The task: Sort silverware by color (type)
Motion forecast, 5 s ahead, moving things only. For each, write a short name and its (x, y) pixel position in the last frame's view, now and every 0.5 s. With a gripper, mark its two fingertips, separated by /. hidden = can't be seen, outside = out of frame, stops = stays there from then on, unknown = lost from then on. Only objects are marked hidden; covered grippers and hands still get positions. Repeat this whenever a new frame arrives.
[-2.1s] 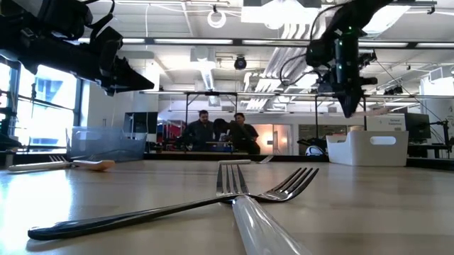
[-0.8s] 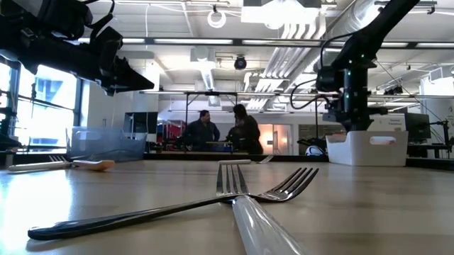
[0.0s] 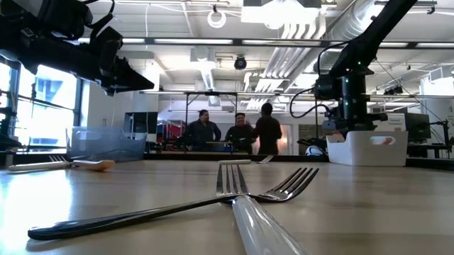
robot's left gripper: (154, 86)/(154, 86) (154, 86)/(154, 86) (154, 86)/(154, 86) (144, 90)/(144, 90) (130, 100)/(130, 100) (145, 115)/(145, 115) outside outside (55, 96)/(35, 83) (143, 97)/(134, 74) (186, 128)/(195, 106)
robot's right gripper: (354, 154)/(361, 152) (365, 130)/(366, 130) (340, 109)/(340, 109) (291, 64)/(291, 64) (291, 57)/(291, 57) (295, 54)/(295, 54) (291, 71)/(291, 71) (291, 72)/(291, 72) (292, 71)/(292, 71) (304, 60)/(304, 60) (316, 69)/(316, 69)

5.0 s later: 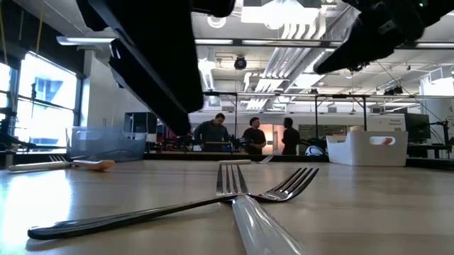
dark all-metal fork: (175, 208) (175, 208) (175, 208) (175, 208) (168, 201) (152, 175) (137, 138) (122, 100) (113, 91) (113, 126) (113, 144)
white-handled fork with ribbed collar: (250, 212) (250, 212) (250, 212) (250, 212) (255, 215) (252, 220) (224, 221) (195, 222) (177, 222) stops
robot's left gripper: (186, 128)/(195, 106) (203, 160)/(223, 150) (206, 173)/(222, 174) (201, 206)/(216, 214) (187, 217)/(190, 220) (165, 152)/(165, 152) (157, 66)/(157, 66) (141, 53)/(141, 53) (114, 97)/(114, 97) (118, 125)/(118, 125) (118, 140)/(118, 140)
robot's right gripper: (316, 69)/(316, 69) (325, 67)/(325, 67) (325, 66)/(325, 66) (324, 65)/(324, 65) (323, 64)/(323, 64) (323, 64)/(323, 64) (324, 64)/(324, 64) (324, 64)/(324, 64) (323, 63)/(323, 63) (316, 67)/(316, 67) (317, 67)/(317, 67)

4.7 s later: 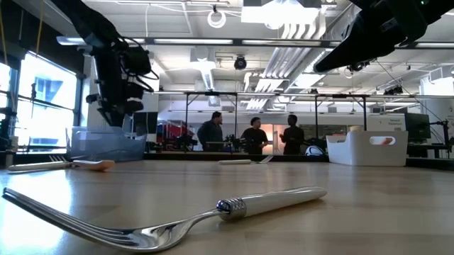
dark all-metal fork: (113, 140) (113, 147) (113, 154) stops
robot's left gripper: (116, 133)/(117, 133) (118, 140)/(118, 140) (116, 125)/(121, 127) (144, 79)/(145, 79) (186, 59)/(186, 59) (248, 93)/(248, 93) (223, 114)/(223, 114) (210, 117)/(210, 117) (224, 151)/(227, 152) (216, 156)/(220, 157) (208, 151)/(209, 151)
robot's right gripper: (317, 67)/(317, 67) (317, 68)/(317, 68) (318, 68)/(318, 68) (320, 70)/(320, 70) (307, 83)/(307, 83) (300, 98)/(300, 98) (295, 95)/(295, 95) (274, 92)/(274, 92) (269, 99)/(269, 99) (267, 101)/(267, 101) (265, 116)/(265, 116)

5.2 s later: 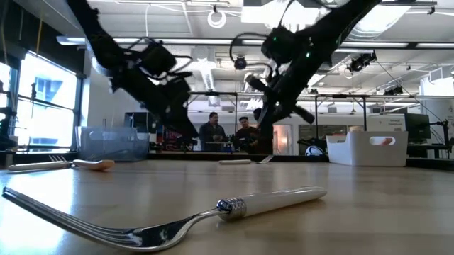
white-handled fork: (245, 161) (245, 161) (247, 162) (259, 162) (272, 163) stops
robot's left gripper: (198, 137)/(198, 137) (185, 122)/(185, 122) (184, 124)/(184, 124) (184, 124)/(184, 124) (183, 125)/(183, 125) (184, 124)/(184, 124) (179, 130)/(179, 130) stops
robot's right gripper: (258, 128)/(259, 129) (248, 148)/(259, 152) (244, 161)/(255, 162) (258, 161)/(269, 160) (253, 145)/(264, 144) (255, 150)/(262, 148) (252, 151)/(259, 150) (256, 166)/(262, 164) stops

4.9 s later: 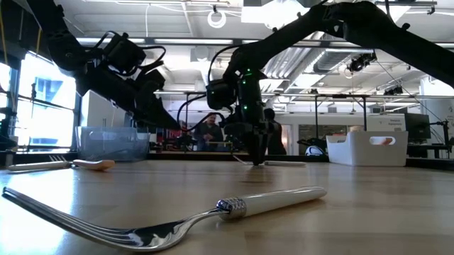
white-handled fork: (270, 163) (270, 163) (271, 162) (272, 160) (277, 125) (305, 82) hidden hidden hidden hidden hidden
robot's left gripper: (180, 128)/(180, 128) (181, 127)/(181, 127) (181, 126)/(181, 126) (181, 126)/(181, 126) (181, 126)/(181, 126) (181, 127)/(181, 127) (182, 125)/(182, 125) (184, 120)/(184, 120) stops
robot's right gripper: (257, 167)/(260, 166) (257, 167)/(260, 166) (257, 167)/(258, 166) (260, 165)/(261, 165) (263, 129)/(263, 129) (282, 92)/(282, 92) outside outside outside outside outside

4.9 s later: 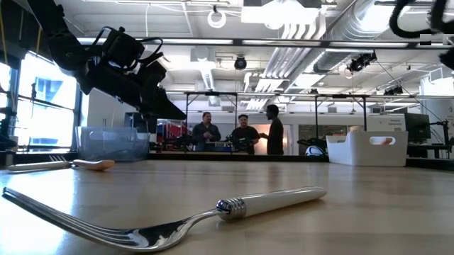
pink-handled fork: (84, 164) (84, 164) (84, 164) (84, 164) (84, 164) (84, 164) (101, 154) (122, 141) (159, 128) (230, 143) (253, 155)
robot's left gripper: (186, 118)/(186, 118) (185, 120)/(185, 120) (169, 123)/(169, 123) (112, 104)/(112, 104) (92, 113)/(84, 110) (97, 151)/(76, 148) (89, 169)/(72, 168) (91, 167)/(87, 167) (168, 129)/(165, 129) (244, 141)/(242, 142) (261, 155)/(258, 156)
robot's right gripper: outside (415, 71)/(415, 71) (304, 122)/(304, 122) (269, 113)/(269, 113) (269, 113)/(269, 113) (269, 113)/(269, 113) (269, 113)/(269, 113) (269, 113)/(269, 113) (282, 108)/(282, 108) (318, 90)/(318, 90) (326, 86)/(326, 86)

